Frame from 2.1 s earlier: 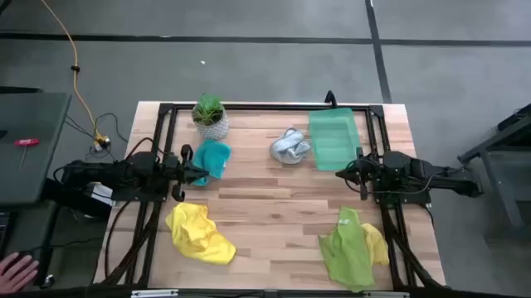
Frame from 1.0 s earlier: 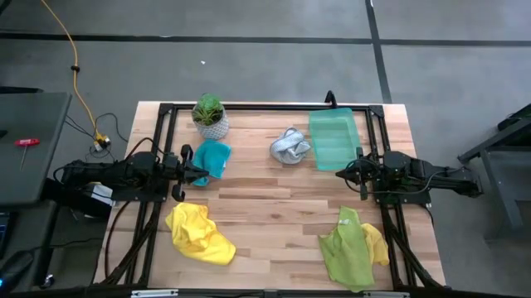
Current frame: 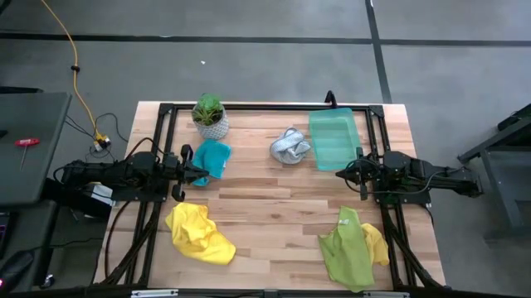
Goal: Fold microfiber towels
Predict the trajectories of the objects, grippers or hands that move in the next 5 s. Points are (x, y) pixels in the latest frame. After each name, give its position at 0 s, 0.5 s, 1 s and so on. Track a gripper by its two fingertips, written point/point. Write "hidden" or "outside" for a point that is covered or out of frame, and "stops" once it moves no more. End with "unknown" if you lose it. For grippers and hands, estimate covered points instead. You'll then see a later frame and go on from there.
robot's left gripper: (209, 174)/(209, 174) (209, 174)/(209, 174) (209, 174)/(209, 174) (209, 174)/(209, 174) (209, 174)/(209, 174) (209, 174)/(209, 174) (209, 174)/(209, 174) (209, 174)/(209, 174) (209, 174)/(209, 174) (205, 169)/(205, 169) (211, 162)/(211, 163)
robot's right gripper: (335, 175)/(335, 175) (335, 175)/(335, 175) (335, 175)/(335, 175) (335, 175)/(335, 175) (335, 175)/(335, 175) (335, 175)/(335, 175) (335, 173)/(335, 173) (344, 154)/(344, 154) (362, 128)/(362, 128) (318, 124)/(318, 124) (318, 156)/(319, 154)

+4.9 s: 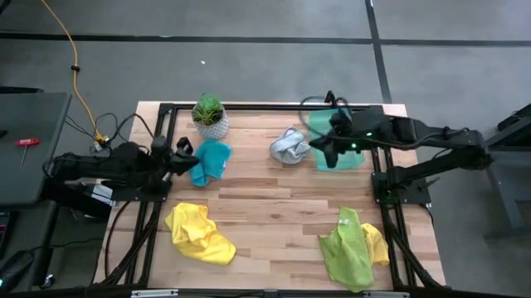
green microfiber towel: (348, 252) (348, 252) (348, 252) (348, 252) (337, 239) (309, 207) (303, 193) (301, 188) stops
yellow microfiber towel: (367, 244) (367, 244) (367, 244) (367, 244) (362, 238) (351, 221) (345, 219) stops
robot's left gripper: (204, 162)/(204, 162) (231, 166)/(230, 170) (235, 169)/(235, 174) (235, 169)/(235, 173) (235, 166)/(235, 170) (238, 160)/(237, 165) (257, 182)/(257, 187) (284, 194)/(283, 199) stops
robot's right gripper: (310, 146)/(310, 146) (341, 198)/(349, 193) (339, 209)/(349, 207) (339, 210)/(346, 208) (337, 205)/(338, 205) (298, 155)/(298, 155) (295, 150)/(295, 150) stops

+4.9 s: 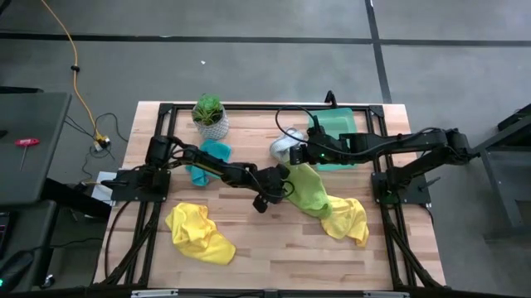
green microfiber towel: (301, 188) (301, 188) (301, 188) (291, 187) (262, 168) (261, 171) (264, 171) (267, 169) (264, 205) (265, 206) (265, 200)
robot's left gripper: (286, 192)/(284, 195) (285, 190)/(283, 193) (284, 192)/(284, 192) (274, 186)/(274, 186) (244, 155)/(244, 155) (228, 158)/(228, 158) (227, 136)/(227, 136) (231, 181)/(231, 181) (226, 238)/(226, 238) (230, 222)/(230, 222) (234, 196)/(234, 196)
robot's right gripper: (292, 152)/(292, 152) (292, 152)/(292, 152) (292, 152)/(292, 152) (289, 151)/(289, 151) (306, 143)/(306, 143) (309, 154)/(309, 154) (308, 140)/(308, 140) (309, 173)/(309, 173) (309, 225)/(309, 225) (303, 214)/(303, 214) (302, 190)/(302, 190)

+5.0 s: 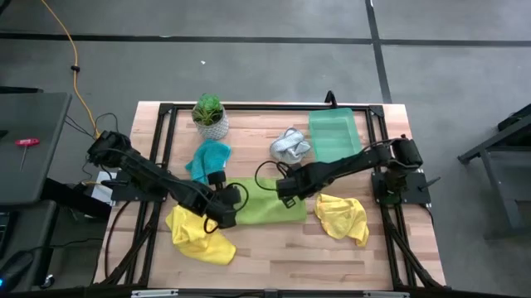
robot's left gripper: (234, 196)/(234, 196) (229, 185)/(229, 185) (229, 183)/(229, 183) (228, 177)/(229, 180) (231, 178)/(233, 185) (241, 192)/(241, 199) (234, 207)/(233, 215) (229, 212)/(226, 219) (228, 211)/(226, 217) stops
robot's right gripper: (302, 190)/(302, 190) (303, 183)/(303, 183) (302, 181)/(302, 181) (301, 179)/(305, 177) (322, 185)/(330, 176) (318, 201)/(326, 196) (300, 210)/(303, 199) (302, 211)/(302, 199) (304, 211)/(304, 198) (306, 222)/(304, 210) (304, 222)/(301, 210)

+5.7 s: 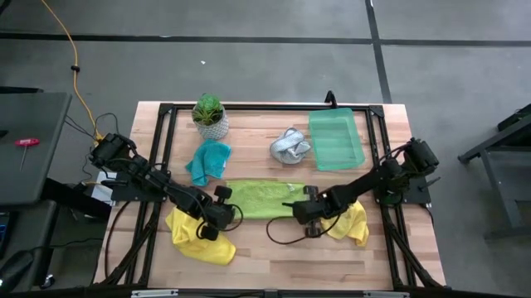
green microfiber towel: (265, 199) (267, 202) (268, 199) (269, 197) (269, 196) (270, 196) (270, 196) (271, 196) (272, 196) (279, 195) (286, 193)
robot's left gripper: (227, 215)/(227, 215) (228, 215)/(228, 215) (233, 196)/(233, 196) (233, 192)/(233, 192) (232, 190)/(233, 192) (220, 180)/(222, 185) (232, 197)/(233, 203) (226, 195)/(228, 200) (227, 199)/(229, 204) (233, 202)/(234, 207) (243, 201)/(243, 201)
robot's right gripper: (303, 215)/(303, 215) (307, 217)/(307, 217) (307, 199)/(307, 199) (307, 194)/(307, 194) (305, 191)/(307, 189) (314, 187)/(321, 180) (311, 193)/(318, 190) (305, 197)/(312, 193) (302, 197)/(309, 194) (314, 192)/(314, 192) (317, 182)/(317, 182)

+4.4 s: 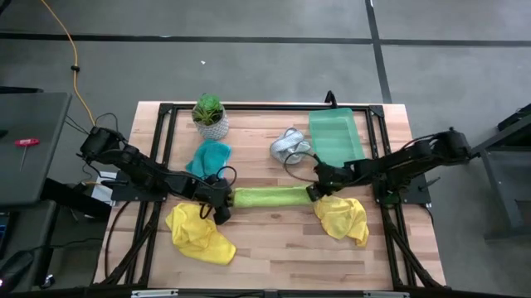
green microfiber towel: (275, 196) (288, 193) (279, 192) (272, 193) (269, 195) stops
robot's left gripper: (231, 201)/(233, 205) (243, 201)/(243, 203) (246, 202)/(246, 202) (249, 202)/(249, 202) (249, 202)/(249, 202) (249, 201)/(249, 201) (249, 201)/(249, 201) (250, 201)/(250, 201) (247, 199)/(247, 199) (248, 194)/(246, 204) (254, 195)/(250, 206)
robot's right gripper: (310, 194)/(310, 193) (321, 183)/(321, 183) (300, 186)/(301, 186) (273, 189)/(273, 189) (263, 196)/(263, 196) (261, 196)/(262, 195) (255, 194)/(260, 191) (280, 198)/(283, 191) (287, 198)/(290, 190) (294, 188)/(297, 179) (293, 186)/(297, 177)

